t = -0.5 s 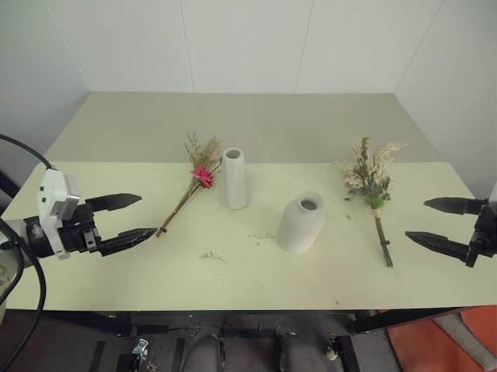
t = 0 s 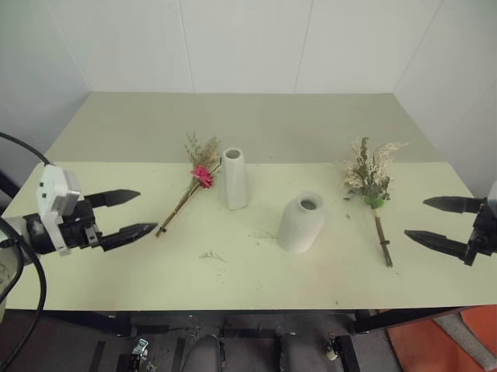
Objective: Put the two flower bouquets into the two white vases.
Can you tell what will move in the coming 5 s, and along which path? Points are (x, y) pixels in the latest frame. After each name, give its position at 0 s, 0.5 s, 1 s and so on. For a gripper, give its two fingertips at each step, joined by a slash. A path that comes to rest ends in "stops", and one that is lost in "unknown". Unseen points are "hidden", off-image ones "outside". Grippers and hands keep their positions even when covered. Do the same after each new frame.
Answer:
dried bouquet with magenta flowers: (195, 177) (195, 177) (195, 177) (195, 177) (151, 81) (154, 8) (207, 27) (214, 46) (229, 64) (240, 96) (250, 99)
left gripper: (141, 193)/(158, 224) (163, 196)/(179, 217) (185, 198)/(200, 209) (184, 198)/(191, 202) (156, 125)/(163, 126) (177, 26)/(181, 27) (231, 64)/(234, 66) (234, 89)/(237, 91) (245, 109)/(248, 112) (238, 122)/(252, 134) (210, 121)/(225, 141)
right gripper: (422, 202)/(404, 232) (374, 177)/(358, 212) (325, 153)/(312, 193) (334, 160)/(317, 197) (350, 167)/(329, 201) (360, 176)/(335, 209) (375, 184)/(343, 214) stops

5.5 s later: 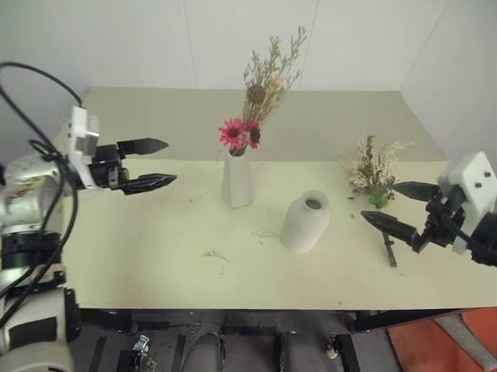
bouquet with pale pink roses: (373, 188) (373, 188) (368, 183) (377, 159) (419, 53) (382, 56) (360, 80) (338, 101) (296, 117) (290, 129) (293, 132)
left gripper: (169, 144)/(178, 177) (221, 165)/(217, 213) (217, 177)/(216, 222) (214, 177)/(214, 222) (207, 170)/(207, 211) (200, 168)/(201, 209) (196, 165)/(199, 207) (196, 166)/(200, 208) (199, 165)/(202, 207) (187, 166)/(191, 207) (167, 171)/(174, 210)
right gripper: (391, 186)/(360, 212) (396, 203)/(368, 210) (370, 204)/(365, 207) (379, 182)/(375, 184) (395, 83)/(391, 87) (351, 105)/(346, 109) (335, 136)/(326, 139) (321, 160)/(307, 164) (329, 180)/(303, 191) (388, 189)/(361, 214) (446, 182)/(420, 214)

